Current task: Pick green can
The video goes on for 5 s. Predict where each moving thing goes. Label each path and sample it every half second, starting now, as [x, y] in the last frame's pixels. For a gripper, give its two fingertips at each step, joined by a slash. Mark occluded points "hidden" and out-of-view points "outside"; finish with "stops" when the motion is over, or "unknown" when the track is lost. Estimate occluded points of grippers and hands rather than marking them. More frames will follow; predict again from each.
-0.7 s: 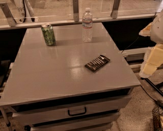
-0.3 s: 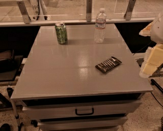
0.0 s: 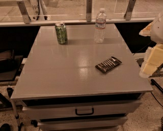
robot gripper: [144, 75]/[140, 33] [130, 65]/[134, 29] [121, 60]/[130, 28] [114, 57]/[126, 29] [108, 52]/[125, 26] [103, 47]/[124, 23] [97, 46]/[121, 24] [91, 44]/[117, 25] [85, 43]/[110, 25] [79, 42]/[103, 25] [74, 42]/[96, 25]

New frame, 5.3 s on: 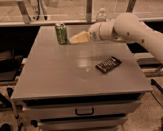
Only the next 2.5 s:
robot gripper: [70, 41]/[92, 26] [65, 40]/[84, 26] [59, 39]/[77, 26] [53, 38]/[69, 25] [52, 35]/[65, 25] [52, 33]/[63, 25]

